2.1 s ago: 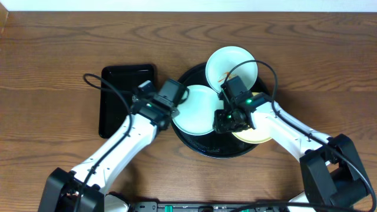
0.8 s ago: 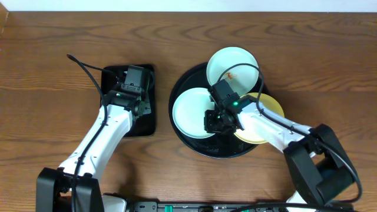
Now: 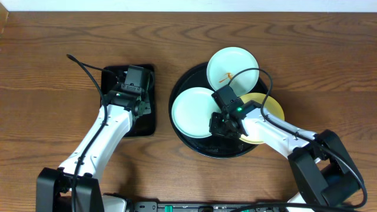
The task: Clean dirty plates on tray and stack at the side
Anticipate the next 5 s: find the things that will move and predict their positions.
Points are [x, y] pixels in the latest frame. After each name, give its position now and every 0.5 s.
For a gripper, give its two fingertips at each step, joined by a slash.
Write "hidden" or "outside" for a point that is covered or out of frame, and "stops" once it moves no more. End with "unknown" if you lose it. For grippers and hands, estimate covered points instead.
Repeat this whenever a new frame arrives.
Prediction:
pale green plate: [197, 112] [195, 113] [204, 99] [213, 84] [217, 76] [221, 75] [265, 71] [294, 78] [306, 93] [311, 98] [311, 98]
robot's right gripper: [214, 130]/[217, 131] [212, 124]/[212, 124] [219, 99]/[219, 99] [236, 74]/[236, 74] [238, 62]/[238, 62] [241, 62]/[241, 62] [293, 72]/[293, 72] [344, 101]/[344, 101] [340, 103]/[344, 108] [293, 109]/[300, 113] [273, 127]/[277, 129]

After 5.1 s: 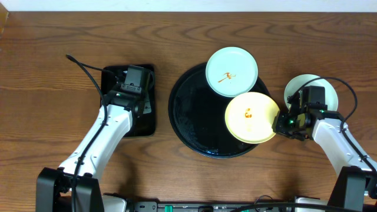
yellow plate: [253, 117] [234, 115] [216, 116] [210, 120] [210, 120] [210, 120] [208, 120] [207, 118] [213, 116] [225, 106] [237, 96]
orange and green sponge: hidden [142, 104] [174, 92] [204, 114] [204, 115] [204, 116] [213, 124] [187, 105] [158, 95] [153, 98] [147, 101]
robot's left gripper: [130, 104]/[131, 104] [135, 101]/[136, 100] [172, 94]/[173, 93] [203, 116]/[204, 116] [206, 122]/[207, 122] [202, 117]/[203, 117] [209, 122]/[210, 123] [185, 101]/[186, 101] [148, 94]/[149, 94] [134, 98]/[135, 97] [130, 104]/[130, 103]
robot's right gripper: [273, 126]/[276, 127] [258, 117]/[258, 117] [240, 117]/[240, 117] [233, 121]/[233, 121] [233, 121]/[233, 121] [233, 121]/[233, 121] [233, 121]/[233, 121] [232, 121]/[232, 121] [238, 108]/[238, 108] [263, 87]/[263, 87] [270, 82]/[270, 82]

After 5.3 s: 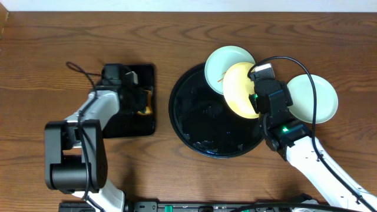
yellow plate: [244, 90] [244, 90] [244, 90] [244, 90] [244, 82] [252, 71] [273, 74] [309, 91] [316, 98] [311, 98] [311, 98]
orange and green sponge: [144, 102] [153, 105] [160, 107] [157, 102] [152, 99] stops
black rectangular tray: [128, 101] [136, 103] [142, 104] stops
robot's left gripper: [143, 105]/[144, 104] [137, 103]/[138, 102] [164, 107]/[165, 107] [156, 96]/[158, 96] [146, 97]/[149, 97] stops
robot's right gripper: [270, 82]/[270, 82] [270, 82]/[270, 82] [270, 82]/[270, 82] [270, 82]/[270, 82] [270, 75]/[270, 75] [272, 72]/[272, 72] [311, 76]/[311, 76] [353, 102]/[353, 102] [331, 92]/[341, 100] [294, 78]/[311, 82] [270, 59]/[292, 60]

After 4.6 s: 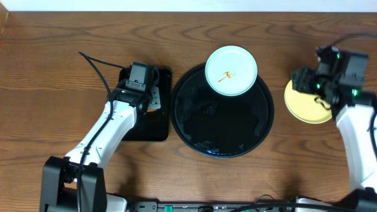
light blue plate: [231, 71] [231, 71] [231, 71] [231, 71] [231, 79] [220, 95] [212, 103] [212, 103] [211, 103] [215, 98] [223, 88]
orange and green sponge: [151, 100] [151, 100] [151, 100] [150, 101] [151, 100] [161, 90] [173, 89] [182, 95] [191, 101] [186, 103] [172, 103]
robot's left gripper: [145, 99]/[148, 98] [145, 99]/[147, 98] [145, 99]/[147, 98] [144, 100]/[147, 100] [144, 100]/[147, 100] [154, 87]/[156, 87] [194, 96]/[195, 96] [213, 104]/[214, 104] [195, 105]/[196, 105] [182, 87]/[183, 87] [150, 93]/[151, 93]
robot's right gripper: [291, 73]/[308, 76] [266, 57]/[289, 57] [249, 57]/[266, 57] [251, 65]/[256, 65] [254, 79]/[254, 79] [244, 94]/[244, 94] [235, 102]/[235, 102] [234, 103]/[234, 103] [234, 103]/[234, 103] [234, 103]/[234, 103] [232, 94]/[232, 94]

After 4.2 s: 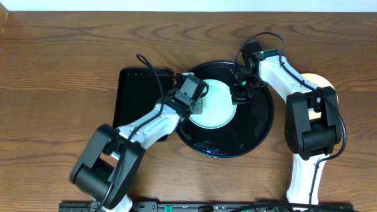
light blue plate: [211, 104] [218, 94] [226, 84] [233, 75] [244, 73] [243, 73] [242, 74] [244, 74] [246, 72] [247, 70] [249, 68]
orange and green sponge: [195, 104] [180, 103] [166, 102] [151, 102] [146, 103] [146, 105] [145, 105] [150, 103] [148, 102] [144, 103] [144, 102]
robot's left gripper: [188, 100]/[189, 100] [170, 91]/[171, 91] [145, 99]/[146, 99] [149, 102]/[150, 101] [151, 103]/[152, 103] [143, 107]/[144, 106] [141, 106]/[142, 106] [141, 103]/[142, 103] [142, 103]/[143, 102] [145, 102]/[146, 101] [140, 101]/[143, 100]
robot's right gripper: [234, 103]/[234, 103] [233, 101]/[233, 101] [237, 88]/[237, 88] [260, 68]/[260, 68] [269, 64]/[269, 64] [266, 62]/[266, 62] [267, 62]/[267, 62] [268, 62]/[268, 62] [269, 62]/[269, 62] [272, 61]/[272, 61] [275, 57]/[275, 57]

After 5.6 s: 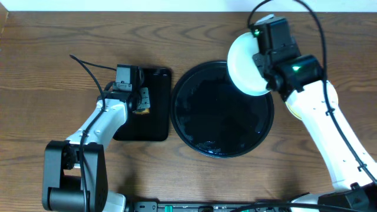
light blue plate: [252, 64] [260, 57] [286, 55] [304, 68] [308, 88] [312, 98] stops
robot's left gripper: [136, 98]/[141, 98] [129, 94]/[143, 92] [126, 95]/[142, 92] [126, 96]/[142, 94] [126, 97]/[142, 94] [125, 97]/[143, 94] [115, 107]/[139, 103] [100, 113]/[127, 108] [95, 128]/[123, 122] stops
robot's right gripper: [278, 50]/[278, 50] [287, 43]/[287, 43] [316, 53]/[316, 53] [343, 85]/[343, 85] [332, 92]/[338, 95] [316, 85]/[329, 92] [274, 88]/[301, 89] [287, 92]/[320, 92] [292, 118]/[328, 117] [286, 138]/[321, 138] [289, 133]/[325, 132]

